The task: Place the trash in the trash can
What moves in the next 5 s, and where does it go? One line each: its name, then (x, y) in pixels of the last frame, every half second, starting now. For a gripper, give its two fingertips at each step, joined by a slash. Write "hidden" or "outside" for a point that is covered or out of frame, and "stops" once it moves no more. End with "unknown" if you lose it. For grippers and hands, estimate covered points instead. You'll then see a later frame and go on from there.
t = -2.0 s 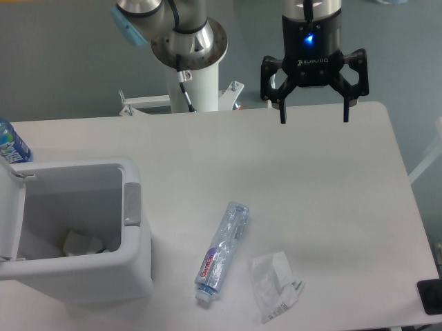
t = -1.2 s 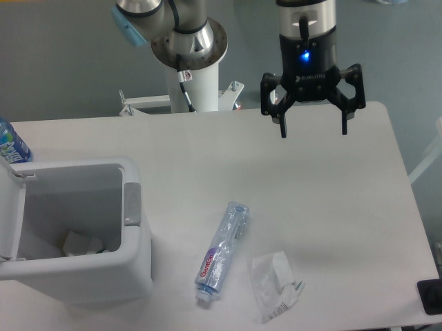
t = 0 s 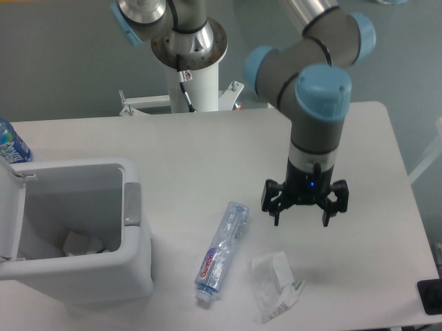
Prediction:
crumpled white plastic wrapper: (276, 285) (276, 285) (276, 285) (276, 285) (276, 288) (277, 292) (279, 296) (263, 294) (173, 253) (78, 220) (76, 220)
gripper: (327, 222)/(281, 221) (310, 254)/(268, 252) (308, 263)/(267, 261) (302, 265)/(262, 262) (299, 265)/(268, 264) (285, 264)/(284, 264) (296, 267)/(296, 267) (292, 264)/(292, 264) (193, 211)/(193, 211) (103, 184)/(103, 184) (81, 184)/(81, 184)

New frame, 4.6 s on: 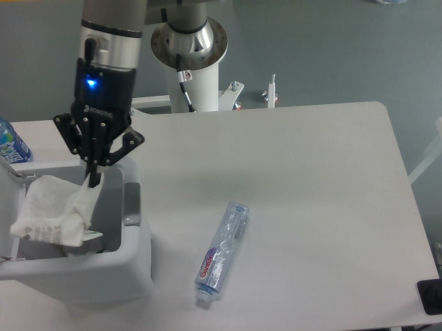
crumpled white plastic wrapper: (57, 212) (81, 222) (102, 230) (106, 234) stops
gripper: (88, 182)/(88, 182) (84, 184)/(83, 183) (111, 182)/(55, 164) (167, 191)/(107, 180) (246, 238)/(192, 236) (276, 271)/(228, 269) (266, 280)/(224, 273) (256, 262)/(217, 255) (245, 263)/(207, 254) (240, 268)/(203, 258) (239, 267)/(202, 258)

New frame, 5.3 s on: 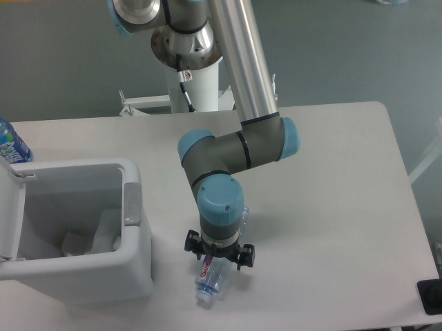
clear plastic bottle with red label: (222, 252) (223, 252) (223, 253) (225, 255) (230, 262) (235, 269) (248, 273) (269, 272) (212, 231) (86, 228) (50, 226)
gripper: (239, 266)/(202, 257) (237, 266)/(207, 258) (235, 266)/(209, 259) (235, 266)/(210, 259) (233, 266)/(212, 260) (238, 273)/(216, 268) (258, 291)/(231, 286) (283, 285)/(248, 282) (234, 250)/(194, 244) (106, 235)/(65, 223) (52, 240)/(17, 226)

